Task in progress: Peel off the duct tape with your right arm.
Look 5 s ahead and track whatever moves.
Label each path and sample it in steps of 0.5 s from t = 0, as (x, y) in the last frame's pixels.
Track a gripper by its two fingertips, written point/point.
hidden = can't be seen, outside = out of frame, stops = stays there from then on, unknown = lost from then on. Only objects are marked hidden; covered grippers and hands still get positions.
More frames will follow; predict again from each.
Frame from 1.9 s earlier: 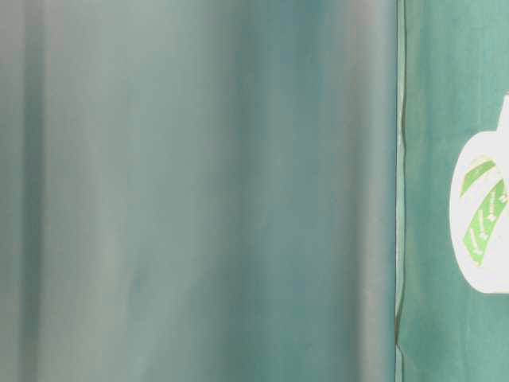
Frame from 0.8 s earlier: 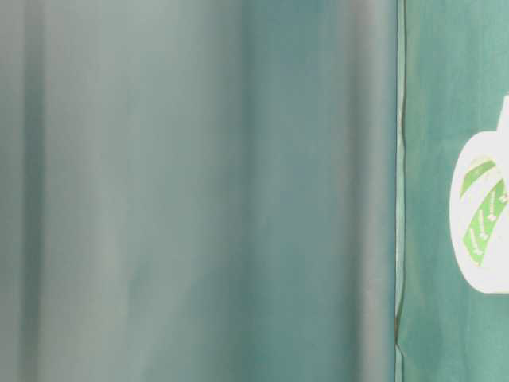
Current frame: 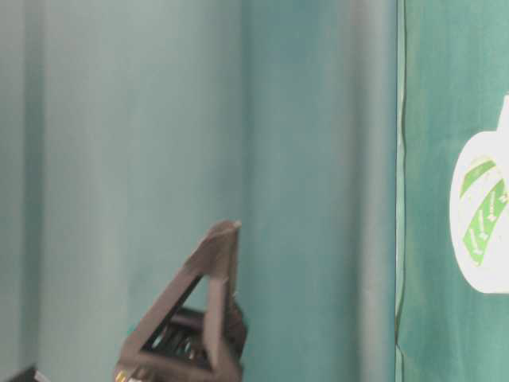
white duct tape roll: (499, 212) (499, 212) (499, 212) (499, 212) (499, 212) (499, 212) (495, 227) (413, 208) (351, 195) (334, 194) (336, 198)
left gripper: (238, 224)/(229, 222) (312, 238)/(293, 220) (402, 249)/(370, 230) (507, 232)/(462, 221) outside outside outside (415, 195)/(398, 196) (386, 192)/(372, 191) (367, 192)/(356, 191) (369, 197)/(357, 195)

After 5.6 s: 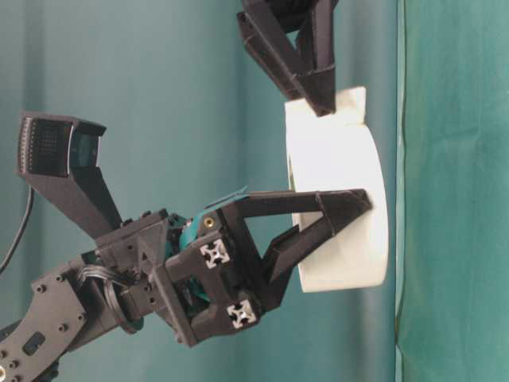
white duct tape roll: (338, 204) (338, 204) (338, 204) (338, 204) (338, 204) (342, 210) (359, 224) (356, 224) (352, 220) (355, 219) (354, 215)
left gripper: (371, 203)/(359, 201) (371, 203)/(359, 201) (371, 203)/(359, 201) (371, 203)/(359, 201) (371, 203)/(359, 201) (375, 209)/(363, 207) (393, 225)/(379, 221) (391, 222)/(377, 218) (388, 216)/(374, 212) stops
right gripper: (326, 115)/(306, 111) (328, 111)/(311, 109) (330, 111)/(315, 109) (332, 114)/(318, 111) (337, 116)/(324, 113) (344, 126)/(331, 122) (344, 126)/(336, 126) (346, 126)/(337, 125) (343, 128)/(336, 125) (345, 127)/(338, 124) (361, 114)/(353, 113)

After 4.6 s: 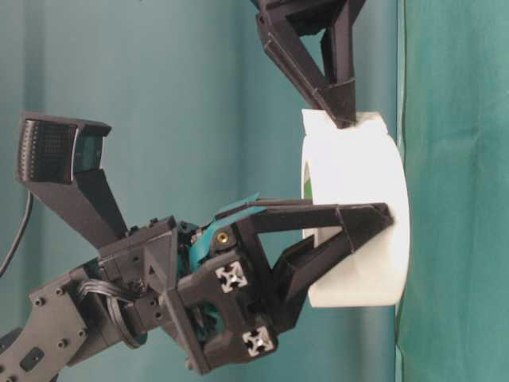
right gripper: (346, 127)/(338, 124) (364, 111)/(355, 111) (357, 116)/(344, 114) (352, 121)/(337, 117) (359, 123)/(343, 119) (358, 121)/(339, 118) (356, 119)/(332, 118) (352, 121)/(338, 119) (347, 122)/(341, 120) (339, 126)/(336, 124) (336, 123)/(334, 121)

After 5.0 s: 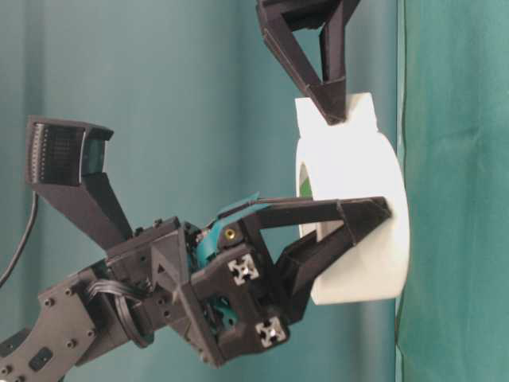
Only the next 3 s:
white duct tape roll: (352, 216) (393, 227) (383, 198) (314, 102) (257, 36) (200, 1) (139, 4)
left gripper: (391, 211)/(375, 207) (451, 256)/(413, 235) (453, 261)/(406, 228) (414, 229)/(362, 196) (363, 155)/(315, 130) (297, 91)/(252, 69) (227, 62)/(183, 36)
right gripper: (336, 123)/(334, 121) (343, 126)/(340, 124) (338, 132)/(336, 130) (340, 137)/(338, 135) (361, 150)/(358, 148) (379, 159)/(375, 157) (382, 162)/(379, 160)

